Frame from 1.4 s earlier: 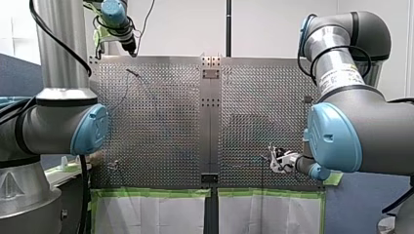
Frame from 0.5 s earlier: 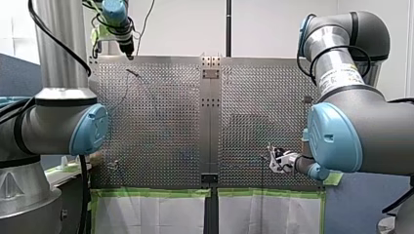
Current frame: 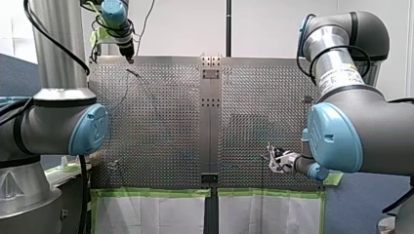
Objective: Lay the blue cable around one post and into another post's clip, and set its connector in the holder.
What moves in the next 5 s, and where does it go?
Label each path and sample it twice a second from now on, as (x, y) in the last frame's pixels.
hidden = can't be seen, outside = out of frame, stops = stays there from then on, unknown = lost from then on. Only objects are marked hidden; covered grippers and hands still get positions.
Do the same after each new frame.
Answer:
robot's left gripper: (130, 55) (131, 59) (130, 58) (122, 60) (119, 59) (119, 59) (120, 59) (120, 59) (127, 56) (146, 70) (155, 96)

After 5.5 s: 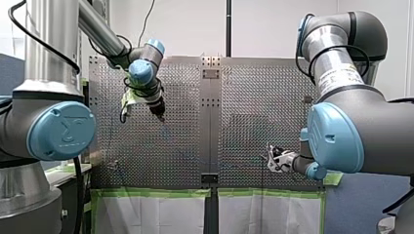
robot's left gripper: (162, 113) (168, 130) (184, 143) (207, 159) (234, 164) (238, 154) (227, 146) (228, 140) (227, 150) (227, 160) (229, 159)
robot's right gripper: (271, 152) (271, 152) (272, 152) (272, 152) (272, 153) (271, 153) (272, 153) (274, 153) (279, 153) stops

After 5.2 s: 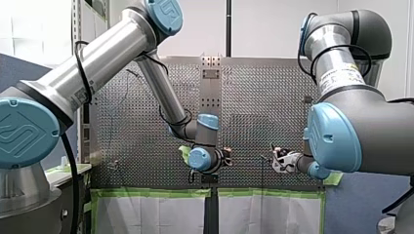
robot's left gripper: (228, 158) (227, 157) (227, 158) (231, 169) (233, 165) (235, 170) (239, 168) (240, 159) (240, 158) (241, 156) (244, 157)

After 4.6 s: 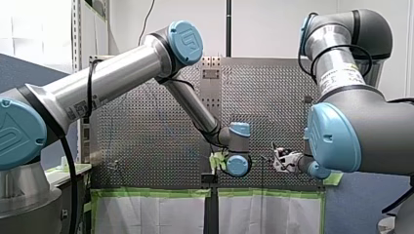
blue cable: (161, 121) (163, 121) (165, 121) (167, 120) (169, 120) (172, 119) stops
robot's left gripper: (242, 156) (245, 159) (247, 163) (246, 162) (247, 162) (247, 162) (249, 165) (248, 165) (244, 163) stops
robot's right gripper: (283, 154) (288, 150) (295, 148) (301, 147) (304, 152) (313, 154) (313, 154) (313, 158) stops

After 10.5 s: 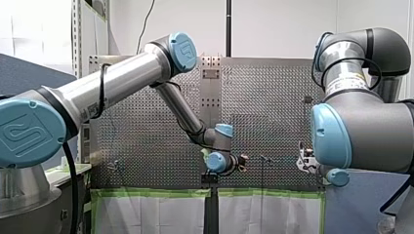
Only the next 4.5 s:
robot's left gripper: (244, 164) (238, 163) (234, 161) (231, 160) (237, 160) (244, 155) (245, 155) (246, 151) stops

